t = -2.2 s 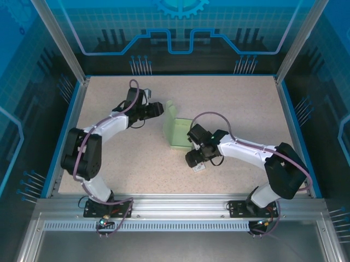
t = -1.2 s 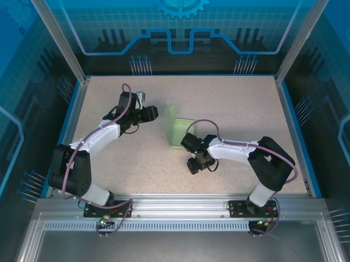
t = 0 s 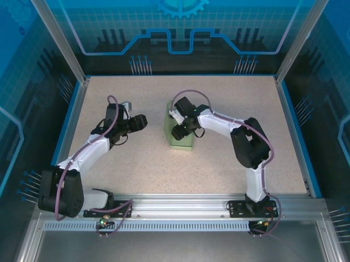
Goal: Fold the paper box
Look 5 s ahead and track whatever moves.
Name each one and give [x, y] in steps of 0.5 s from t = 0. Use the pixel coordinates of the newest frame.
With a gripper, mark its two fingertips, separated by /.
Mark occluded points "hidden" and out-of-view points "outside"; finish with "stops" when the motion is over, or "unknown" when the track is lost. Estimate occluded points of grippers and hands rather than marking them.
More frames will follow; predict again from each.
light green paper box: [179, 130] [179, 130] [179, 130] [176, 132] [173, 134] [170, 135] [172, 136] [170, 134] [170, 131] [178, 132] [180, 132]
small white card: hidden hidden [181, 135] [178, 138] [176, 142] [173, 145] [174, 145] [172, 143] [172, 140] [179, 141] [181, 141]
robot's left gripper: [133, 123]/[144, 120] [134, 123]/[145, 119] [136, 124]/[146, 121] [137, 128]/[147, 124] [135, 133]/[146, 130] [137, 138]/[149, 136] [138, 142]/[151, 141] [135, 143]/[148, 142] [133, 141]/[147, 140] [150, 125]/[161, 128] [157, 126]/[163, 128]
robot's right gripper: [177, 136]/[184, 130] [178, 135]/[187, 128] [185, 117]/[195, 114] [183, 127]/[192, 125] [183, 145]/[192, 143] [183, 123]/[192, 117] [180, 122]/[184, 116] [182, 120]/[183, 119] [188, 120]/[188, 120] [195, 120]/[196, 120] [196, 120]/[196, 119]

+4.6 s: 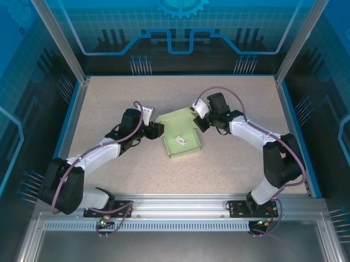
light green paper box: [179, 132] [180, 132] [180, 132] [180, 129] [180, 125] [180, 122] [181, 120] [180, 120] [180, 123] [181, 126] [181, 130]
small white card: [181, 141] [181, 141] [181, 140] [181, 137] [180, 134] [180, 132] [181, 128] [180, 129] [179, 131] [179, 133] [179, 135]
robot's left gripper: [153, 124]/[163, 126] [158, 127]/[163, 129] [162, 127]/[163, 128] [161, 125]/[163, 126] [164, 116]/[164, 117] [163, 114]/[164, 114] [164, 112]/[165, 112] [165, 112]/[165, 112] [165, 116]/[165, 116] [165, 121]/[165, 121] [164, 123]/[164, 123]
robot's right gripper: [195, 120]/[196, 120] [196, 120]/[196, 119] [196, 120]/[196, 119] [197, 120]/[197, 120] [197, 113]/[197, 113] [196, 114]/[196, 114] [196, 111]/[196, 111] [197, 113]/[197, 113] [196, 116]/[196, 116] [196, 119]/[196, 119] [195, 123]/[196, 123]

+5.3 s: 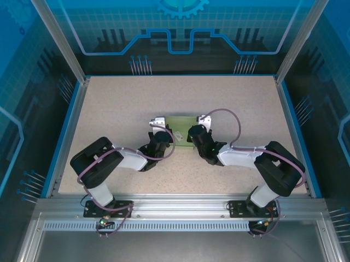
light green paper box: [180, 132] [182, 127] [184, 122] [185, 123] [185, 127] [184, 130] stops
small white card: [178, 136] [181, 132] [183, 128] [184, 127] [183, 129] stops
robot's left gripper: [164, 124]/[164, 124] [165, 124]/[165, 124] [168, 117]/[168, 117] [169, 116]/[169, 116] [169, 122]/[169, 122] [169, 127]/[169, 127] [168, 130]/[170, 130] [165, 132]/[172, 133] [163, 131]/[173, 134] [163, 110]/[173, 112] [171, 116]/[181, 119]
robot's right gripper: [195, 127]/[196, 127] [196, 127]/[196, 127] [200, 117]/[200, 117] [199, 116]/[199, 116] [199, 120]/[199, 120] [199, 126]/[199, 126] stops

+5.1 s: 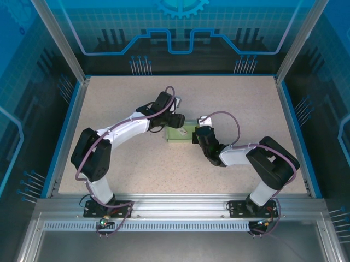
light green paper box: [183, 131] [182, 135] [181, 138] [182, 141] [182, 142] [182, 143] [182, 143] [182, 143] [182, 143] [183, 141] [187, 136]
small white card: [182, 130] [181, 135] [180, 138] hidden hidden hidden hidden hidden hidden hidden hidden
robot's left gripper: [171, 118]/[181, 121] [171, 120]/[181, 123] [172, 126]/[181, 129] [172, 126]/[182, 129] [172, 125]/[182, 128] [168, 121]/[179, 124] [166, 138]/[177, 141] [166, 138]/[177, 143] [157, 139]/[169, 142] [165, 149]/[174, 148] [170, 139]/[178, 138]
robot's right gripper: [199, 127]/[199, 127] [194, 129]/[199, 128] [197, 131]/[205, 128] [200, 130]/[208, 127] [194, 124]/[204, 120] [195, 130]/[205, 126] [197, 137]/[207, 133] [192, 133]/[201, 129] [189, 136]/[198, 133] [190, 136]/[198, 133] [196, 134]/[205, 133]

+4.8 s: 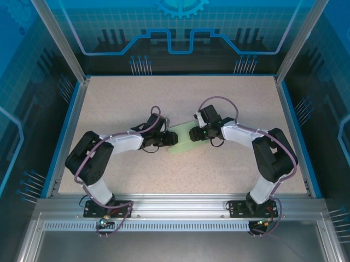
robot's left gripper: [169, 141]/[176, 140] [169, 137]/[179, 137] [166, 124]/[177, 125] [176, 124]/[186, 126] [177, 132]/[186, 133] [171, 121]/[181, 122] [173, 127]/[181, 128] [175, 128]/[182, 129] [176, 129]/[182, 129] [174, 131]/[181, 131] [174, 131]/[182, 131]
robot's right gripper: [193, 136]/[202, 134] [199, 132]/[209, 130] [198, 148]/[209, 145] [193, 148]/[203, 148] [198, 133]/[206, 134] [195, 141]/[202, 142] [195, 140]/[199, 141] [196, 136]/[197, 136] [197, 134]/[197, 134] [198, 139]/[199, 139] [199, 138]/[201, 139]

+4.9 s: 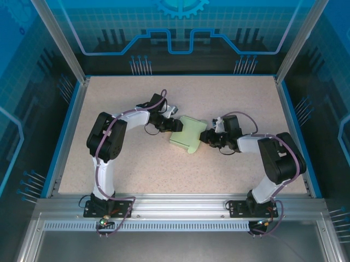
robot's left gripper: [174, 131]/[182, 131] [176, 131]/[180, 130] [178, 132]/[181, 132] [178, 132]/[182, 131] [180, 134]/[184, 133] [181, 137]/[187, 135] [170, 131]/[180, 131] [180, 142]/[193, 147] [183, 139]/[197, 146] [186, 136]/[196, 141] [187, 136]/[194, 140]
robot's right gripper: [199, 138]/[201, 140] [197, 137]/[200, 139] [195, 135]/[198, 137] [194, 130]/[197, 132] [192, 130]/[195, 131] stops

